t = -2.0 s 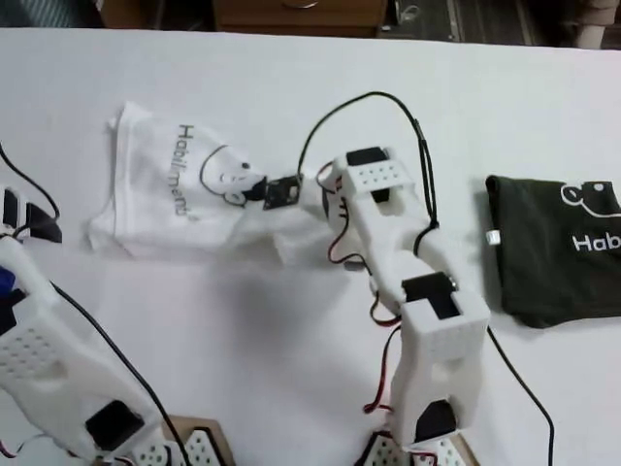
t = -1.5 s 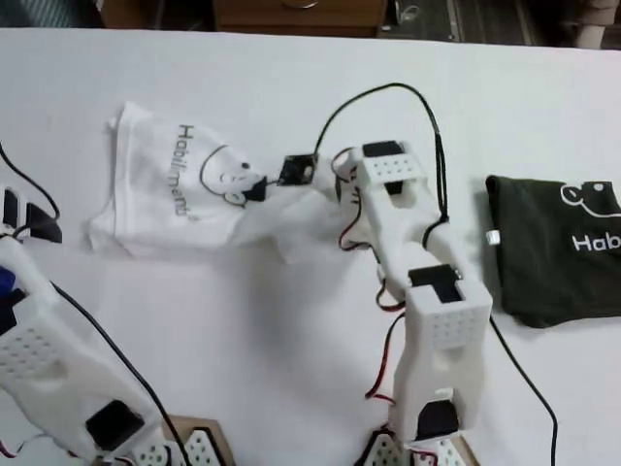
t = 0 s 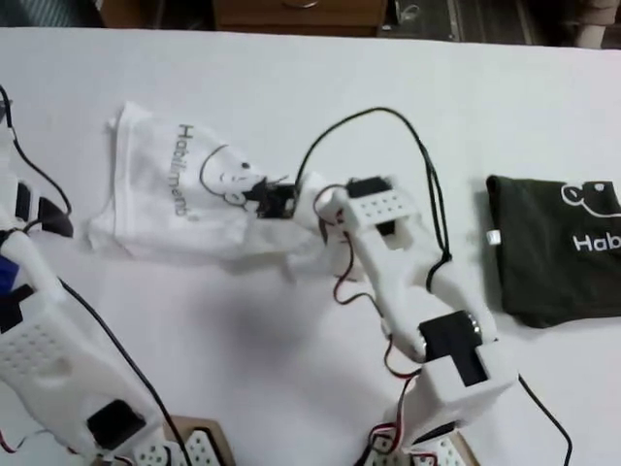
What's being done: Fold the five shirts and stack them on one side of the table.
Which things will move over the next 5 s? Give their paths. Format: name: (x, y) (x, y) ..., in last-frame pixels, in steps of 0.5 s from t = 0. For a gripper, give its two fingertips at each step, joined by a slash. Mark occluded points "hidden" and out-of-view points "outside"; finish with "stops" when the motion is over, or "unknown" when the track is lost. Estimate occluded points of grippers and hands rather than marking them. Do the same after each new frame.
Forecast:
left gripper: (73, 235)/(47, 243) (74, 237)/(47, 244) (75, 238)/(47, 244) (73, 239)/(46, 245) (72, 240)/(46, 246) (72, 240)/(46, 246) (72, 240)/(46, 246) (72, 240)/(46, 246) (72, 240)/(46, 246) (72, 240)/(46, 246) (99, 236)/(69, 244)
right gripper: (338, 257)/(352, 251) (311, 252)/(336, 241) (285, 248)/(320, 231) (302, 233)/(338, 220) (319, 213)/(355, 202) (317, 224)/(350, 214) (306, 228)/(338, 217) (300, 227)/(328, 217) (298, 225)/(319, 218) (299, 217)/(312, 213) (349, 172)/(357, 170)

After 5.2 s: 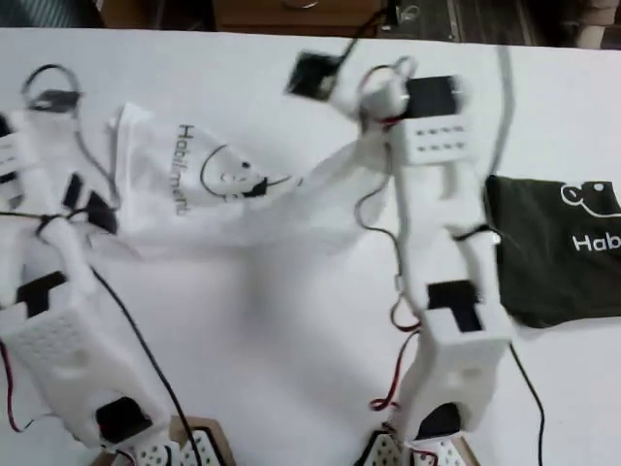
white printed T-shirt: (231, 192) (255, 193) (255, 193) (255, 193) (255, 193) (255, 193) (258, 189) (261, 186) (266, 177) (252, 121) (272, 124)
left gripper: (116, 233)/(85, 244) (173, 249)/(134, 252) (195, 260)/(152, 258) (217, 271)/(171, 264) (191, 240)/(148, 247) (219, 296)/(176, 281) (210, 260)/(183, 254) (178, 209)/(169, 211) (146, 167)/(138, 170) (92, 44)/(83, 47) (82, 39)/(73, 42)
right gripper: (380, 146)/(389, 145) (447, 133)/(456, 135) (448, 133)/(457, 135) (449, 133)/(458, 135) (449, 133)/(458, 135) (449, 133)/(458, 135) (449, 133)/(458, 135) (449, 133)/(458, 135) (448, 118)/(457, 120) (454, 29)/(465, 29) (484, 16)/(498, 16)

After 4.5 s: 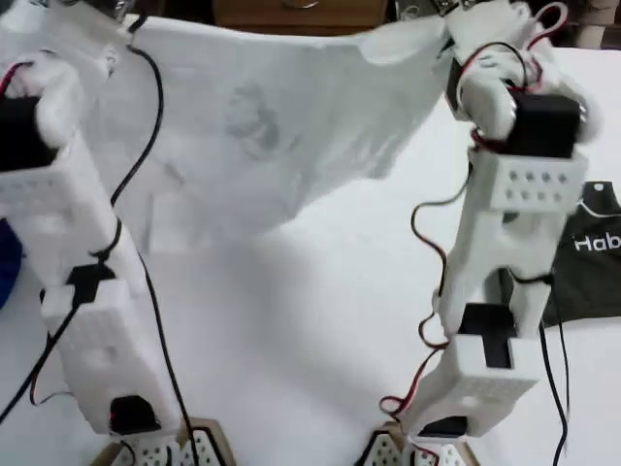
white printed T-shirt: (252, 121) (272, 124) (292, 126) (304, 136) (310, 150) (296, 186) (278, 213) (271, 202) (271, 208) (272, 213) (273, 221)
left gripper: (92, 44)/(83, 47) (82, 39)/(73, 42) (72, 35)/(62, 37) (75, 50)/(65, 51) (85, 71)/(75, 73) (70, 95)/(61, 97) (63, 111)/(53, 113) (94, 107)/(85, 109) (108, 123)/(100, 125) (108, 131)/(99, 133) (107, 144)/(98, 146)
right gripper: (454, 29)/(465, 29) (484, 16)/(498, 16) (513, 3)/(532, 3) (529, 0)/(549, 0) (543, 0)/(564, 0) (520, 17)/(539, 12) (475, 33)/(492, 24) (415, 38)/(426, 35) (403, 64)/(413, 63) (408, 86)/(418, 85) (415, 111)/(425, 111)

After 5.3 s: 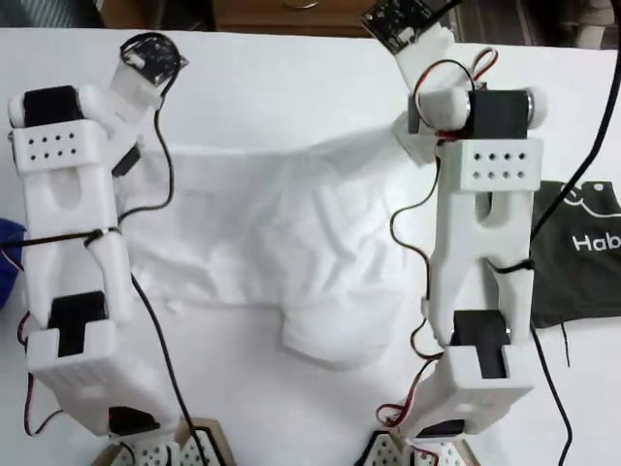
white printed T-shirt: (275, 232) (275, 232) (275, 231) (276, 236) (277, 245) (278, 253) (277, 255) stops
left gripper: (111, 167)/(102, 170) (115, 167)/(106, 170) (119, 167)/(110, 170) (121, 189)/(112, 192) (122, 225)/(114, 228) (123, 258)/(114, 260) (123, 274)/(114, 276) (131, 289)/(122, 291) (131, 291)/(121, 293) (130, 294)/(120, 295) (129, 271)/(111, 276)
right gripper: (420, 136)/(430, 136) (417, 137)/(427, 136) (414, 138)/(423, 137) (412, 165)/(422, 164) (411, 211)/(421, 210) (410, 254)/(420, 253) (408, 286)/(417, 285) (407, 307)/(417, 306) (407, 316)/(417, 314) (407, 324)/(417, 322) (406, 328)/(422, 324)

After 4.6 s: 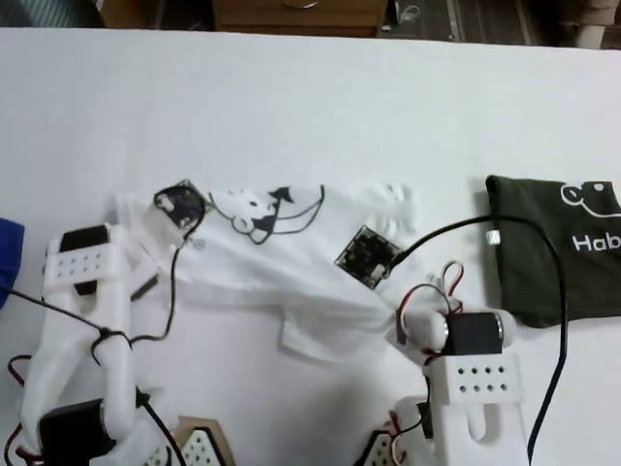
left gripper: (130, 294)/(119, 295) (129, 265)/(109, 272) (127, 235)/(99, 248) (143, 224)/(111, 239) (163, 221)/(131, 233) (153, 205)/(124, 216) (151, 207)/(124, 219) (157, 210)/(128, 221) (139, 166)/(112, 181) (115, 152)/(89, 170) (129, 175)/(102, 191)
right gripper: (407, 325)/(417, 323) (405, 329)/(423, 324) (404, 332)/(429, 326) (405, 327)/(441, 318) (403, 292)/(447, 283) (387, 241)/(430, 231) (384, 215)/(422, 207) (388, 205)/(423, 199) (374, 187)/(412, 180) (354, 243)/(394, 225) (353, 291)/(395, 271)

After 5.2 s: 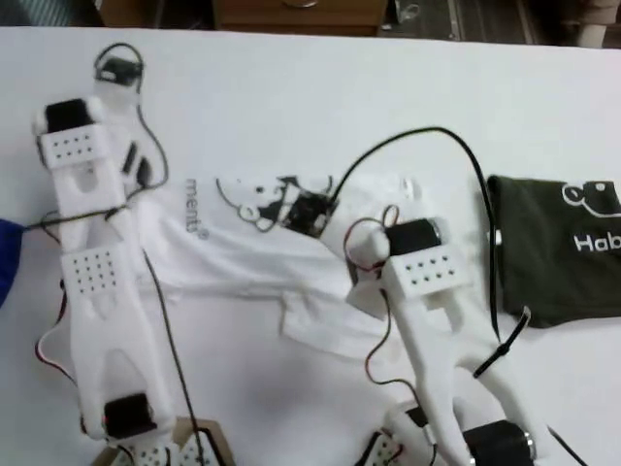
left gripper: (146, 187)/(118, 202) (151, 183)/(124, 197) (133, 178)/(107, 193) (128, 189)/(102, 202) (130, 196)/(104, 208) stops
right gripper: (360, 296)/(402, 278) (324, 328)/(362, 300) (319, 334)/(355, 309) (315, 336)/(348, 311) (307, 333)/(338, 308) (297, 337)/(329, 311) (296, 331)/(329, 305) (297, 332)/(330, 305) (299, 338)/(332, 310) (310, 350)/(343, 322) (317, 354)/(350, 328)

